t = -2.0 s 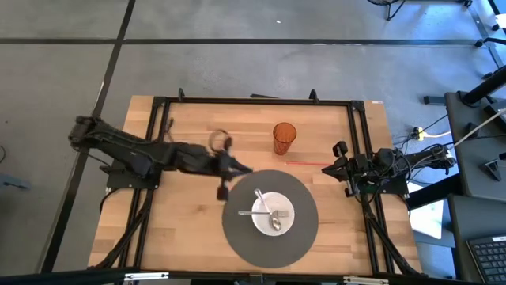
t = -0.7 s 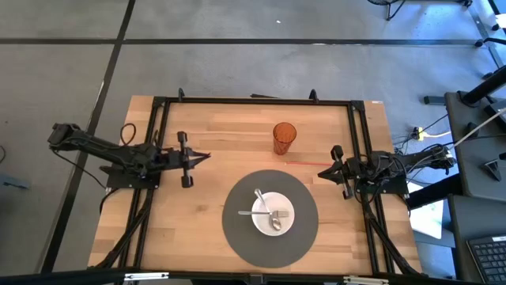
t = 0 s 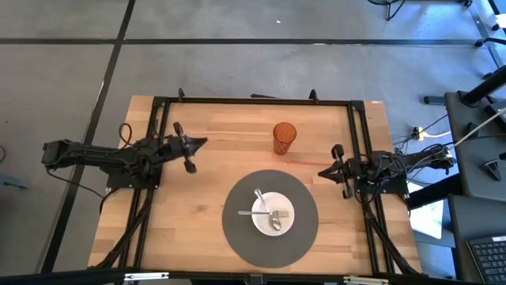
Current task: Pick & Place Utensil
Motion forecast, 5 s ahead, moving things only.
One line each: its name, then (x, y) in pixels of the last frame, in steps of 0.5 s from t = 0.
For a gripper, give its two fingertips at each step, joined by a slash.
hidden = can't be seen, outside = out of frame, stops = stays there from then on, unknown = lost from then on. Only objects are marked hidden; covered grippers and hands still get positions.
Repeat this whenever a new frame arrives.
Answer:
red straw: (316, 164) (316, 164) (316, 164) (316, 164) (316, 164) (316, 164) (316, 163) (316, 166) (297, 160) (279, 139) (281, 135)
robot's left gripper: (208, 139)/(208, 139) (203, 130)/(204, 130) stops
robot's right gripper: (319, 175)/(318, 174) (318, 163)/(318, 163) (313, 161)/(313, 161) (307, 162)/(307, 160) (305, 162)/(306, 154) (305, 166)/(305, 159) (306, 164)/(306, 164) (306, 165)/(306, 165) (287, 161)/(287, 161) (275, 131)/(275, 131) (286, 117)/(286, 117)

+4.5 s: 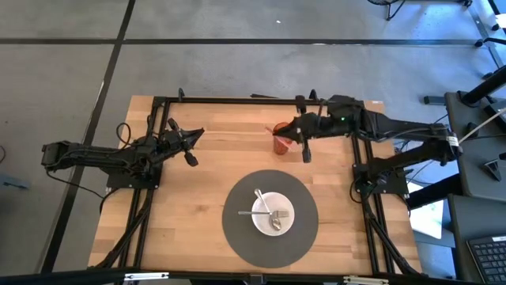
red straw: (278, 138) (281, 135) (284, 132) (281, 132) (281, 133) (285, 131) (292, 134) (297, 138) (297, 139) (300, 138) (308, 151)
orange translucent cup: (284, 138) (284, 138) (284, 138) (284, 138) (284, 138) (284, 138) (284, 138) (284, 138) (284, 138) (287, 137) (295, 151)
robot's right gripper: (275, 129)/(275, 129) (286, 117)/(286, 117) (286, 122)/(286, 122) (279, 127)/(279, 127) (279, 126)/(280, 121) (281, 119)/(283, 111) (289, 123)/(291, 113) (288, 143)/(288, 133) (283, 148)/(283, 139) (285, 146)/(285, 140) (288, 146)/(288, 145)

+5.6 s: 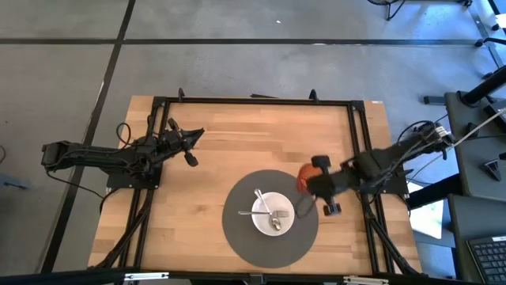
red straw: (322, 177) (323, 191) (321, 195) stops
orange translucent cup: (309, 178) (311, 192) (309, 196) stops
robot's left gripper: (204, 130)/(204, 130) (204, 130)/(204, 130) (204, 130)/(204, 130) (204, 130)/(204, 130) (204, 130)/(204, 130) (205, 131)/(205, 131) (205, 132)/(205, 132) (206, 133)/(206, 133) (205, 132)/(206, 133) (204, 142)/(204, 142) (199, 155)/(199, 155)
robot's right gripper: (308, 188)/(308, 187) (313, 205)/(313, 205) (310, 210)/(310, 209) (309, 215)/(307, 208) (318, 208)/(314, 198) (333, 169)/(333, 168) (332, 144)/(332, 144) (319, 139)/(319, 139) (315, 143)/(315, 143) (316, 149)/(316, 149) (319, 154)/(319, 154)

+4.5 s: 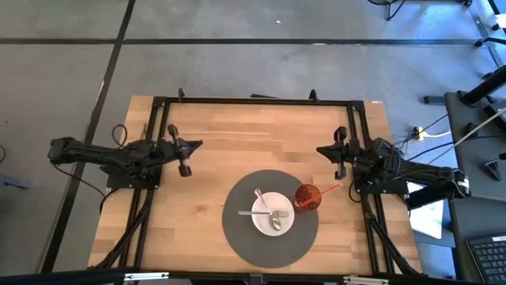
robot's left gripper: (204, 142)/(204, 142) (199, 155)/(199, 155) stops

